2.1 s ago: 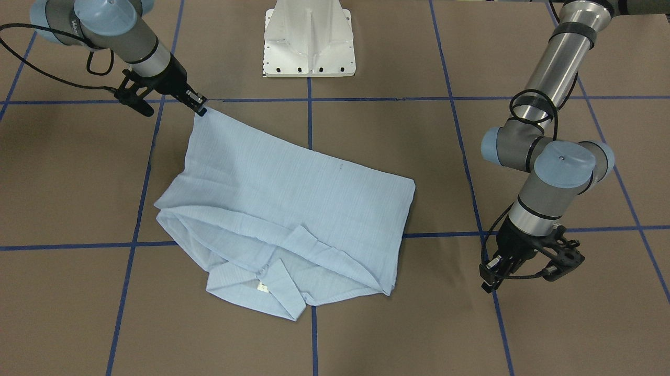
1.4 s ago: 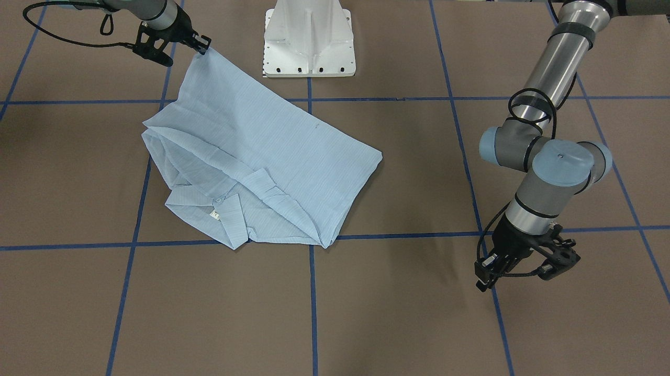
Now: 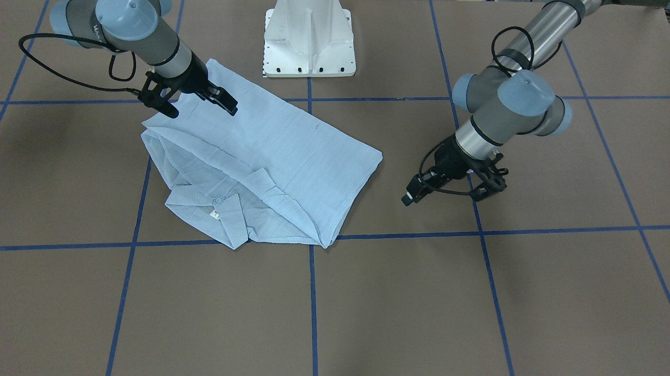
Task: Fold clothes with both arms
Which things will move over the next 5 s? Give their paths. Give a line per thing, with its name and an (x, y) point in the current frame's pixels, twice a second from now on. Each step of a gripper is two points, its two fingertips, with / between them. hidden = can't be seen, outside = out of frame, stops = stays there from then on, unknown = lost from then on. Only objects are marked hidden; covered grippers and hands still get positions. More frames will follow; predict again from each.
light blue shirt: (256, 162) (256, 162) (256, 162) (256, 162) (256, 162) (260, 164) (263, 166) (267, 168) (278, 180) (292, 197) (304, 213)
robot's left gripper: (416, 205)/(407, 208) (377, 161)/(368, 167) (379, 158)/(370, 165) (381, 152)/(371, 161) (378, 142)/(367, 152) (372, 142)/(361, 151) (369, 150)/(361, 157) (370, 162)/(370, 162) (386, 200)/(386, 200) (395, 252)/(395, 253) (390, 287)/(390, 287)
robot's right gripper: (234, 111)/(207, 98) (215, 162)/(191, 145) (224, 195)/(199, 176) (225, 198)/(200, 179) (222, 201)/(198, 182) (221, 206)/(196, 187) (222, 207)/(197, 188) (223, 206)/(199, 187) (226, 205)/(201, 186) (224, 206)/(199, 188) (214, 212)/(189, 194)

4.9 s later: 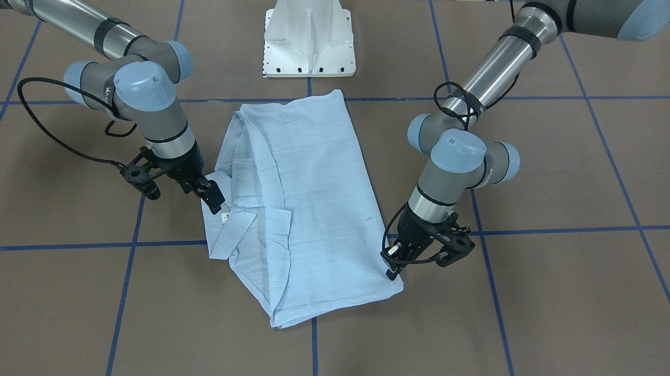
light blue shirt: (303, 209) (309, 224) (311, 230) stops
robot's left gripper: (391, 277)/(391, 277) (388, 311)/(387, 311) (395, 326)/(390, 328) (426, 292)/(398, 301) (444, 261)/(416, 264) (445, 255)/(418, 257) (445, 254)/(418, 257) stops
robot's right gripper: (217, 211)/(191, 192) (213, 213)/(188, 195) (219, 211)/(193, 193) (260, 197)/(231, 185) (298, 178)/(264, 179) (317, 169)/(281, 171) (304, 165)/(270, 169) (290, 161)/(256, 165) (249, 152)/(215, 157) (230, 145)/(194, 149) (254, 135)/(219, 131)

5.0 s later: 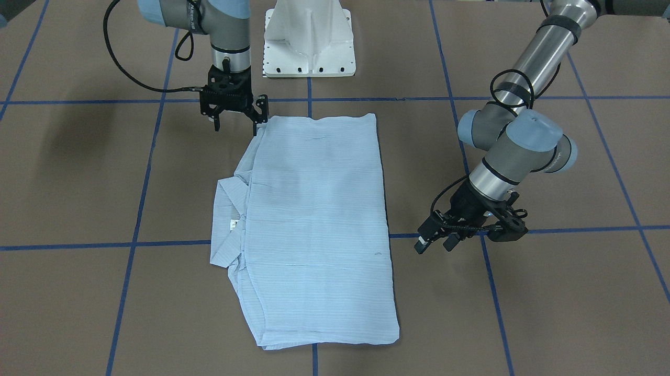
robot's left gripper: (445, 250)/(418, 252) (445, 250)/(418, 252) (450, 250)/(423, 252) (450, 249)/(424, 252) (452, 248)/(426, 251) (452, 248)/(426, 250) (452, 248)/(426, 250) (445, 242)/(420, 245) (412, 173)/(391, 171) (385, 121)/(368, 122) (383, 115)/(367, 120)
robot's right gripper: (255, 134)/(220, 130) (275, 125)/(252, 115) (276, 125)/(260, 112) (277, 126)/(262, 113) (276, 128)/(262, 115) (276, 129)/(263, 117) (273, 125)/(269, 122) (274, 120)/(273, 120) (272, 115)/(272, 115) stops

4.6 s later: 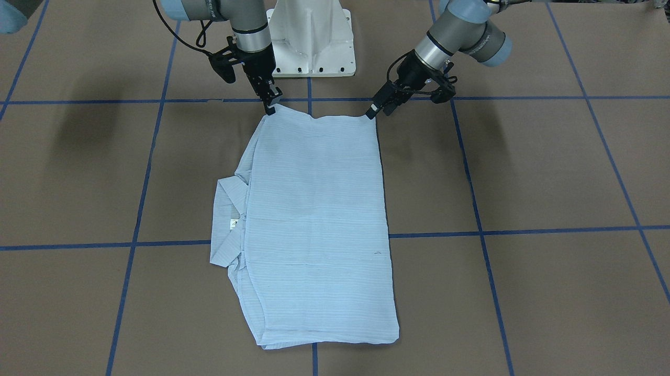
light blue shirt: (312, 231) (312, 231) (312, 231) (312, 231) (312, 231) (312, 231) (310, 220) (306, 205) (304, 193) (304, 197) (304, 216)
robot's left gripper: (384, 117)/(368, 119) (382, 116)/(366, 120) (377, 115)/(362, 119) (375, 120)/(364, 123) (374, 121)/(365, 124) (367, 121)/(367, 121) (358, 105)/(358, 105) (355, 84)/(355, 84) (353, 73)/(353, 73) (341, 84)/(341, 84) (350, 144)/(349, 144)
robot's right gripper: (271, 114)/(271, 114) (271, 114)/(271, 114) (271, 114)/(271, 114) (272, 114)/(271, 114) (271, 114)/(271, 114) (271, 114)/(271, 114) (266, 105)/(266, 105) (263, 84)/(263, 84) (260, 79)/(260, 79) (255, 98)/(255, 98) (251, 147)/(251, 146)

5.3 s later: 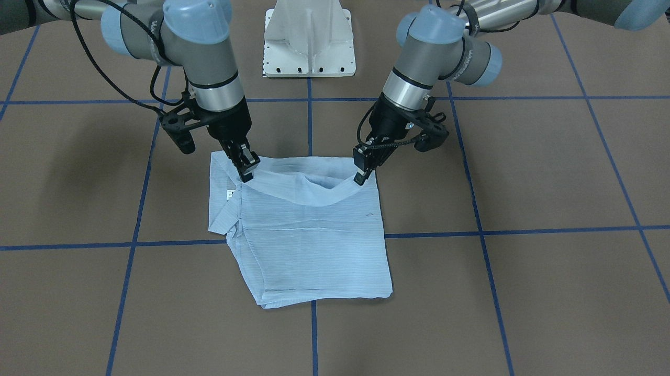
light blue shirt: (305, 228) (307, 232) (309, 235) (311, 238) (312, 239) (312, 240) (313, 241) stops
robot's left gripper: (359, 183)/(358, 183) (370, 222)/(370, 222) (378, 251)/(378, 251) (384, 261)/(384, 262) (383, 268)/(383, 268) (384, 273)/(383, 273) (387, 275)/(386, 275) (404, 277)/(402, 277) (440, 263)/(423, 274) (483, 247)/(458, 253) (576, 239)/(543, 234)
robot's right gripper: (247, 179)/(247, 179) (251, 232)/(251, 232) (250, 258)/(250, 258) (257, 272)/(256, 271) (255, 279)/(255, 279) (255, 282)/(255, 282) (263, 292)/(251, 279) (238, 300)/(213, 273) (207, 298)/(181, 272) (149, 295)/(120, 273) (53, 281)/(14, 271)

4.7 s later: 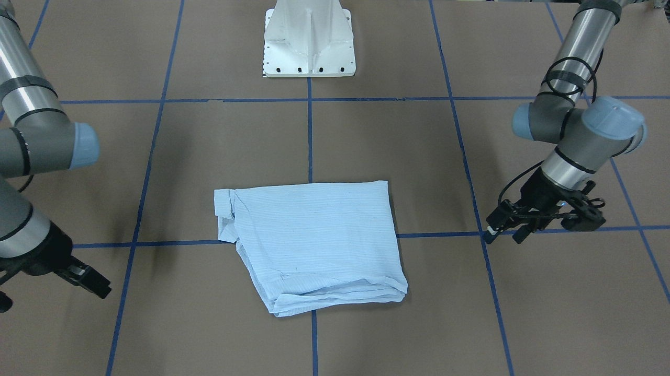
robot's left gripper: (513, 242)/(485, 242) (638, 235)/(599, 227) outside outside outside outside outside outside outside outside outside
robot's right gripper: (109, 293)/(75, 276) (2, 267)/outside outside outside outside outside outside outside outside stops

